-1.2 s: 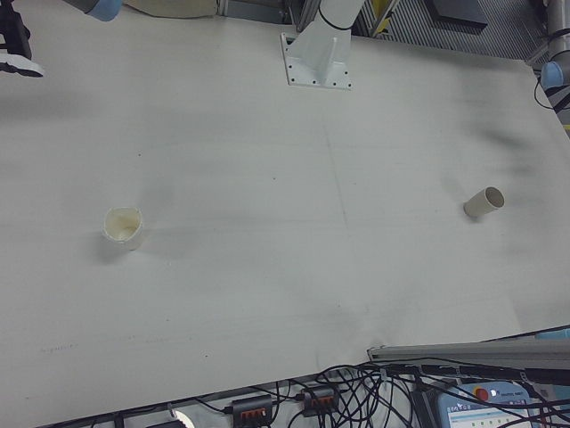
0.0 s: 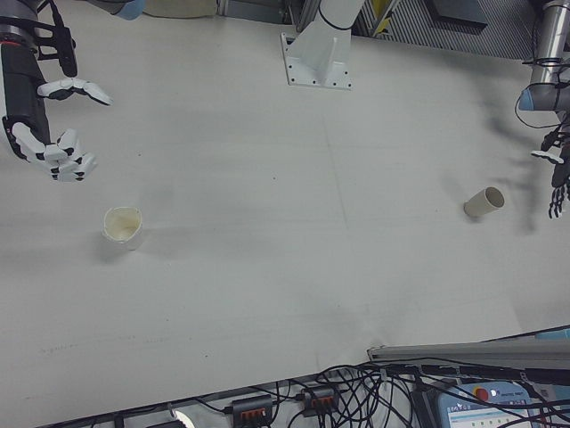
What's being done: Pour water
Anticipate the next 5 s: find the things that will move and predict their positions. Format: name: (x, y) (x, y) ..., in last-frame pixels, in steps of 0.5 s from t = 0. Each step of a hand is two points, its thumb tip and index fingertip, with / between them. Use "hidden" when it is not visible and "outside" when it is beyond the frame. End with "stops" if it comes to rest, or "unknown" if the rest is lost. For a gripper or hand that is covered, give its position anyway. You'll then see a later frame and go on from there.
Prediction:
tall beige cup: (484, 202) (484, 202) (483, 202) (482, 201) (482, 201) (486, 200) (489, 199) (494, 197) (504, 190) (513, 184) (517, 183)
left robot hand: (111, 103)/(73, 132) (117, 101)/(78, 134) (115, 99)/(76, 134) (114, 97)/(74, 135) (112, 95)/(71, 135) (104, 89)/(62, 130) (97, 84)/(52, 125) (90, 87)/(45, 130) (88, 137)/(51, 190) (86, 188)/(57, 250) (104, 196)/(79, 253)
right robot hand: (532, 152)/(558, 217) (498, 165)/(522, 222) (487, 171)/(510, 225) (476, 177)/(499, 229) (467, 183)/(489, 231) (470, 186)/(489, 222) (473, 189)/(489, 212) (477, 190)/(491, 203) (489, 183)/(505, 196) (500, 175)/(519, 188) (504, 174)/(524, 187)

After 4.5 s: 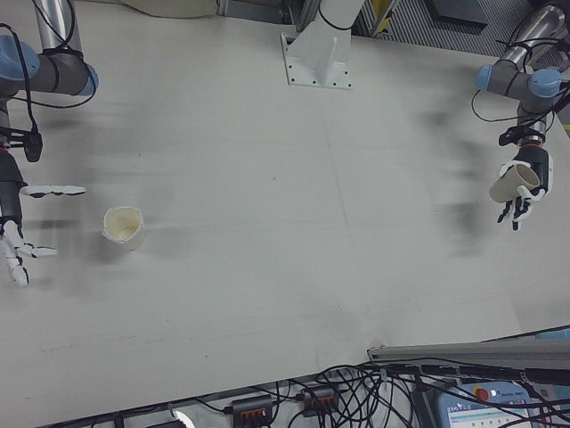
white paper cup with crumpled rim: (124, 228) (124, 228) (124, 228) (138, 227) (163, 223) (193, 202) hidden hidden hidden hidden hidden
tall beige cup: (514, 184) (518, 183) (521, 182) (527, 180) (535, 176) (524, 173) (462, 160) (392, 144) (359, 140) (376, 149) (393, 158)
left robot hand: (85, 190)/(57, 252) (104, 196)/(80, 253) (123, 203)/(104, 253) (143, 208)/(132, 248) (163, 211)/(166, 239) (189, 189)/(194, 218) (262, 124)/(272, 152) (342, 53)/(358, 79) (379, 19)/(398, 45) (358, 36)/(374, 62) (337, 52)/(351, 79)
right robot hand: (501, 175)/(519, 188) (504, 174)/(524, 187) (508, 174)/(529, 186) (514, 172)/(535, 183) (522, 168)/(544, 180) (512, 165)/(531, 178) (449, 150)/(463, 164) (378, 133)/(386, 148) (345, 128)/(350, 143) (362, 137)/(369, 153) (379, 147)/(388, 162)

